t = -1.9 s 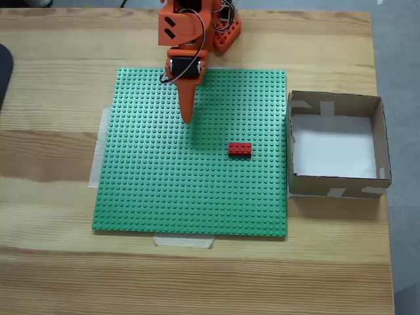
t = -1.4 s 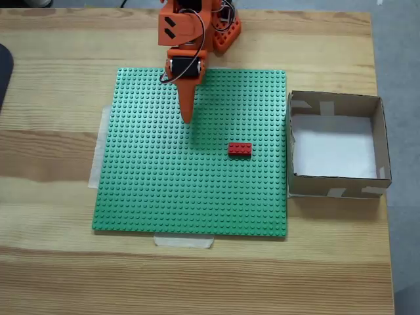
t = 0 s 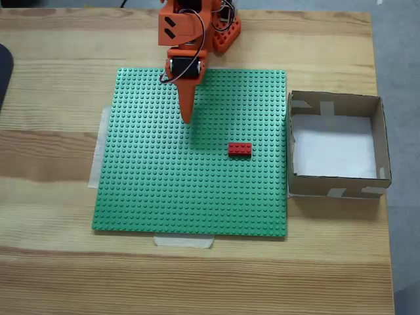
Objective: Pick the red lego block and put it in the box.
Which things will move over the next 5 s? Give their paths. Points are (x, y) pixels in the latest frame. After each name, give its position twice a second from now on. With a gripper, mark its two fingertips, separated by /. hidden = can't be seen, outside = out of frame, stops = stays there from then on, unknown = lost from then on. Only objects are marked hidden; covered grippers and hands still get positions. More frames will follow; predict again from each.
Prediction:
orange gripper: (187, 123)/(187, 120) (187, 123)/(187, 120) (187, 123)/(187, 120) (187, 123)/(187, 120) (184, 121)/(184, 119) (186, 117)/(186, 114) (194, 117)/(194, 115) (201, 118)/(201, 115) (217, 125)/(217, 123) (235, 135)/(235, 131) (240, 150)/(240, 137)

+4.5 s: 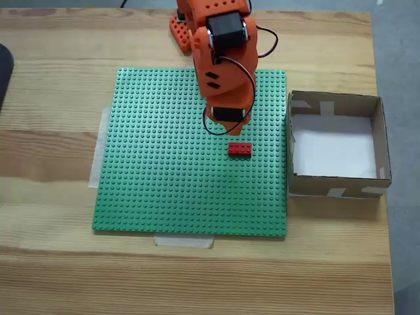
orange gripper: (235, 135)/(235, 131) (240, 150)/(240, 137) (239, 157)/(239, 139) (239, 159)/(239, 140) (238, 162)/(238, 141) (239, 164)/(239, 143) (240, 165)/(239, 144) (240, 163)/(239, 144) (240, 160)/(240, 145) (240, 156)/(240, 145) (244, 155)/(243, 144)

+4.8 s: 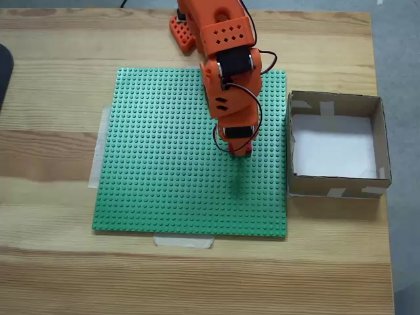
red lego block: (240, 149) (248, 148) (269, 139) (297, 127) (327, 114) (338, 112) (338, 118) (338, 122) (339, 128) (331, 155) (327, 165)
orange gripper: (240, 155)/(240, 145) (249, 155)/(247, 144) (271, 146)/(268, 135) (299, 133)/(295, 122) (331, 119)/(324, 109) (343, 117)/(335, 107) (343, 124)/(335, 113) (344, 128)/(335, 118) (345, 131)/(336, 119) (345, 133)/(336, 119) (343, 127)/(333, 112)

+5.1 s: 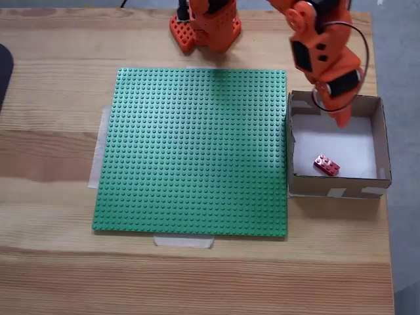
orange gripper: (343, 126)/(333, 111) (299, 114)/(293, 102) (246, 112)/(243, 104) (215, 115)/(214, 109) (199, 120)/(199, 116) (192, 121)/(192, 118) (192, 119)/(192, 116) (190, 119)/(190, 116) (189, 120)/(189, 118) stops

